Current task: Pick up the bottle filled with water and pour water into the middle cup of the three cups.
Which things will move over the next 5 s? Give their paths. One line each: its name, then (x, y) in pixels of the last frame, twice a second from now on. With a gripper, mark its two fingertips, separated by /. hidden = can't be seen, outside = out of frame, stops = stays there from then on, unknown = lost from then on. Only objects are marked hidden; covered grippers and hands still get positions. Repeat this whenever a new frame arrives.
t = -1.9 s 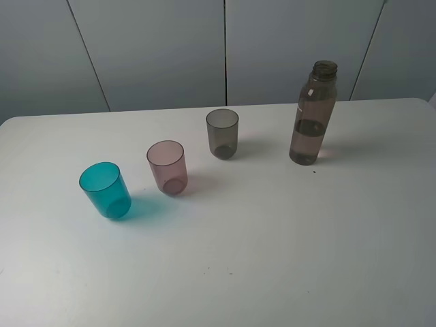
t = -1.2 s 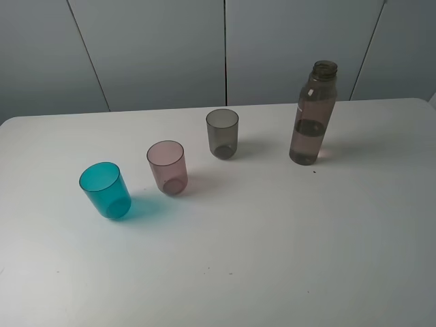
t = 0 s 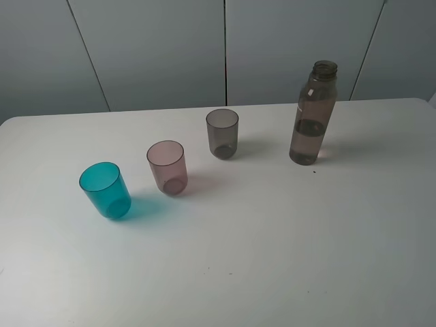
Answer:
black robot gripper: outside outside outside outside (384, 97)/(386, 92) (359, 113)/(361, 108) (330, 138)/(332, 134) (307, 152)/(310, 148) (301, 149)/(304, 146) (295, 146)/(301, 143) (291, 138)/(315, 132)

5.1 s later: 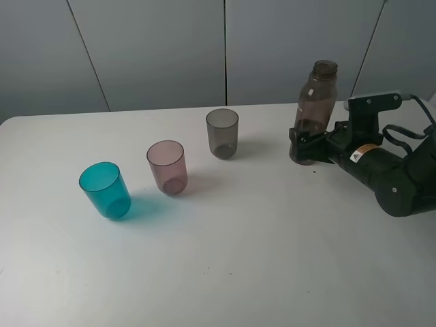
smoky brown transparent bottle: (313, 114) (313, 114) (313, 114) (313, 114) (313, 114) (313, 114) (313, 114) (305, 99) (295, 81) (278, 70) (256, 72)
black robot gripper: (290, 136)/(318, 129) (285, 131)/(321, 122) (285, 127)/(321, 119) (283, 123)/(319, 115) (281, 124)/(317, 116) (281, 122)/(317, 115) (287, 121)/(314, 115) (279, 109)/(307, 103) (269, 96)/(298, 88) (255, 90)/(284, 77) (239, 96)/(265, 76)

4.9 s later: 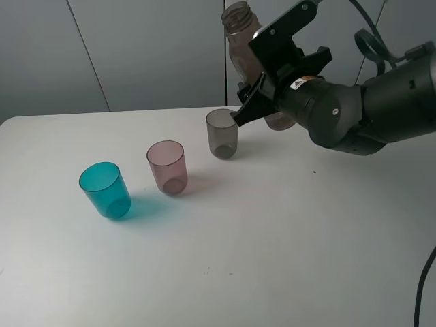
smoky brown transparent bottle: (258, 69) (250, 83) (243, 84) (237, 101) (233, 104) (230, 106) (228, 109) (221, 110) (221, 109) (217, 106) (222, 101)
black robot gripper: (240, 93)/(267, 74) (235, 108)/(261, 85) (232, 109)/(256, 84) (230, 125)/(244, 90) (230, 126)/(240, 88) (230, 128)/(236, 87) (231, 129)/(231, 87) (226, 130)/(224, 88) (225, 129)/(223, 87) (223, 125)/(217, 84) (228, 120)/(220, 80)

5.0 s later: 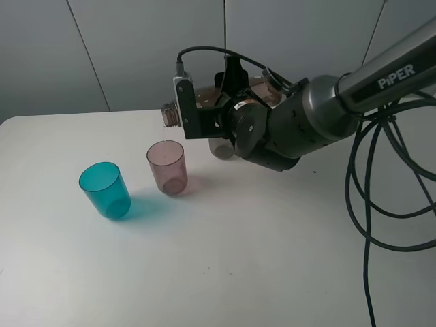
smoky brown transparent bottle: (223, 101) (222, 100) (221, 99) (221, 97) (221, 95) (219, 93) (219, 90) (218, 88) (216, 86) (215, 84) (213, 83)
black robot gripper: (228, 120)/(220, 80) (228, 119)/(219, 79) (228, 118)/(218, 77) (229, 115)/(217, 75) (229, 113)/(216, 73) (228, 111)/(214, 72) (229, 109)/(213, 70) (229, 106)/(211, 69) (228, 104)/(209, 67) (228, 102)/(207, 66) (226, 100)/(203, 65)

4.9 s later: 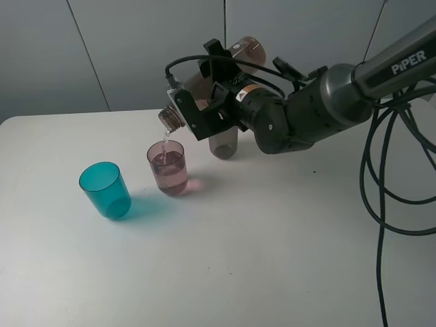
smoky brown transparent bottle: (213, 83) (211, 82) (208, 82) (208, 82) (206, 83) (205, 60) (246, 56) (288, 53) (321, 53) (311, 77) (296, 94)
black robot gripper: (227, 100)/(204, 65) (225, 99)/(200, 65) (224, 98)/(198, 65) (224, 98)/(198, 65) (218, 103)/(202, 64) (201, 89)/(221, 48) (230, 80)/(257, 54) (258, 71)/(293, 61) (291, 68)/(323, 62) (286, 89)/(313, 84) (274, 103)/(300, 99)

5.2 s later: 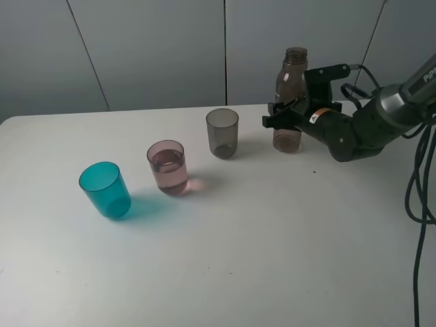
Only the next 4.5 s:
black robot gripper: (268, 109)/(295, 105) (267, 111)/(297, 106) (286, 99)/(304, 95) (304, 87)/(311, 83) outside outside outside outside outside outside

